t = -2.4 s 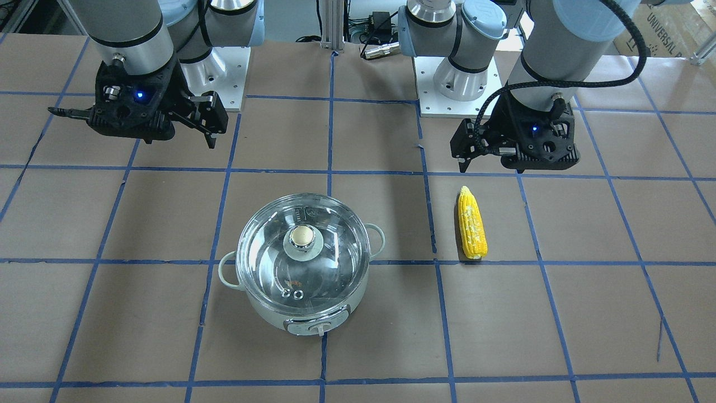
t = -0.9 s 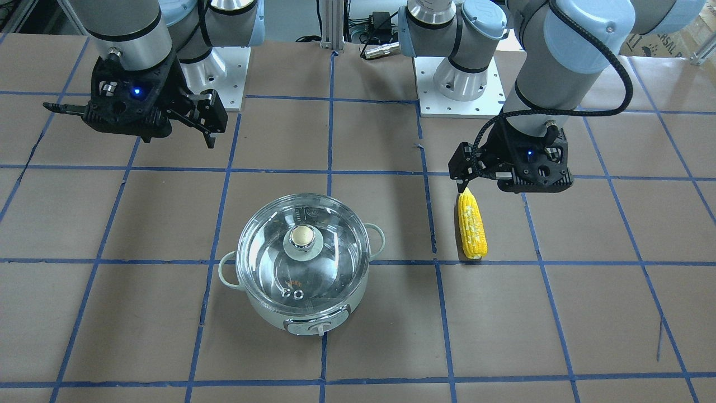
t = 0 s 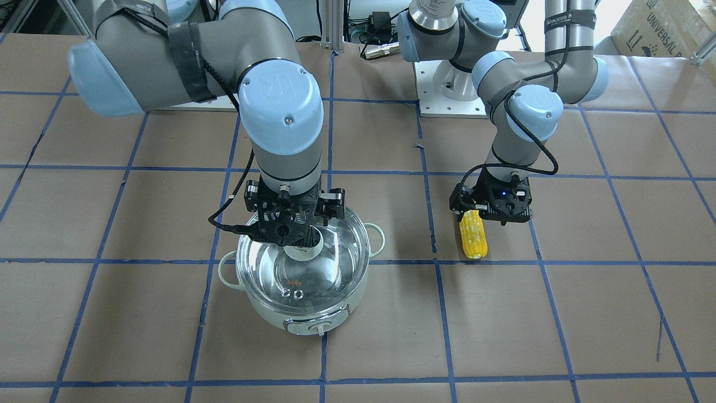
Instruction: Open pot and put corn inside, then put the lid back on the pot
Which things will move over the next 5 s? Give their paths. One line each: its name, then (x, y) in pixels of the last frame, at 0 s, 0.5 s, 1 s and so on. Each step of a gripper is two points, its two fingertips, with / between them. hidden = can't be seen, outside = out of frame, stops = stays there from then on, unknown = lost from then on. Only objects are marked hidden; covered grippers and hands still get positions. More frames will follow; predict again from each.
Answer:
glass pot lid with knob: (303, 252) (303, 252) (303, 252) (301, 252) (225, 268) (154, 284) (89, 302) (77, 304) stops
yellow corn cob: (472, 224) (472, 224) (472, 224) (472, 224) (474, 224) (475, 218) (475, 205) (439, 196) (392, 190) (355, 212) (325, 253)
robot's left gripper: (501, 223)/(461, 220) (493, 230)/(455, 226) (494, 234)/(456, 230) (497, 235)/(461, 232) (492, 235)/(463, 233) (484, 236)/(469, 235) (484, 216)/(477, 216) (459, 187)/(451, 188) (401, 192)/(392, 193) (341, 224)/(332, 225) (316, 269)/(307, 271)
robot's right gripper: (325, 220)/(275, 216) (328, 237)/(287, 234) (327, 241)/(289, 238) (319, 246)/(292, 244) (278, 241)/(247, 240) (125, 288)/(93, 292) (82, 302)/(51, 307) (90, 300)/(59, 304) stops

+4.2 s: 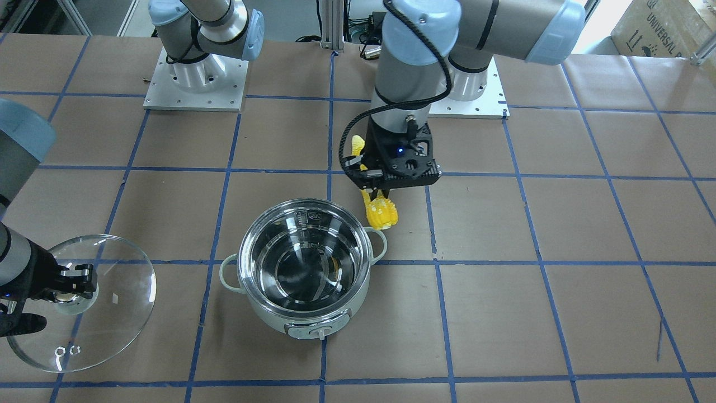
glass pot lid with knob: (82, 302) (82, 302) (82, 302) (83, 303) (74, 300) (117, 288) (188, 271) (259, 255) (289, 252) (302, 255) (304, 255)
yellow corn cob: (374, 187) (344, 228) (314, 269) (311, 270) (310, 267) (311, 267) (312, 267) stops
robot's left gripper: (376, 201)/(367, 202) (328, 243)/(319, 244) (314, 278)/(303, 280) (328, 276)/(294, 282) (360, 280)/(308, 278) (444, 273)/(392, 263) (530, 218)/(479, 214) (544, 194)/(494, 192) (544, 189)/(494, 187) (539, 188)/(489, 187) (507, 168)/(456, 164)
robot's right gripper: (93, 296)/(62, 300) (93, 296)/(62, 300) (93, 296)/(62, 300) (95, 297)/(65, 301) (82, 296)/(49, 299) (107, 270)/(72, 273) (233, 237)/(200, 239) (284, 225)/(255, 228) (313, 240)/(285, 243) (318, 247)/(290, 249) (320, 247)/(293, 250)

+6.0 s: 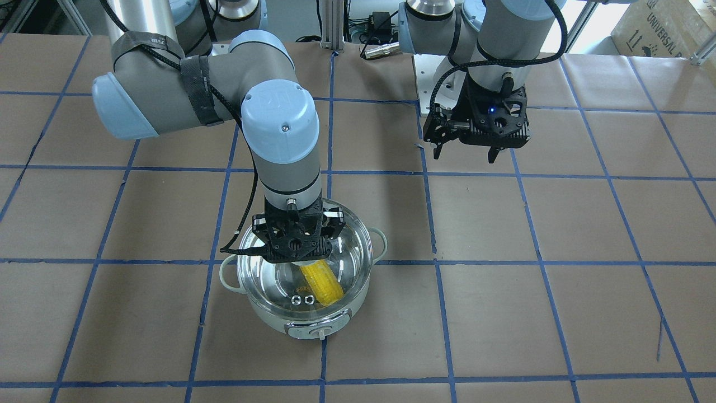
robot's right gripper: (320, 245)/(293, 248) (319, 245)/(293, 248) (319, 244)/(292, 247) (319, 243)/(292, 246) (319, 244)/(292, 247) (324, 244)/(286, 248) (324, 250)/(282, 255) (328, 275)/(288, 279) (328, 273)/(287, 277) (289, 250)/(243, 257) (205, 153)/(146, 165)

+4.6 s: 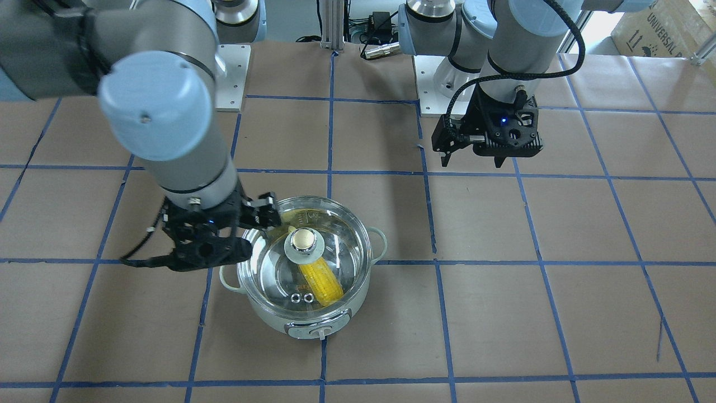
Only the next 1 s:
robot's right gripper: (266, 234)/(217, 243) (202, 138)/(144, 149) (203, 138)/(145, 146)

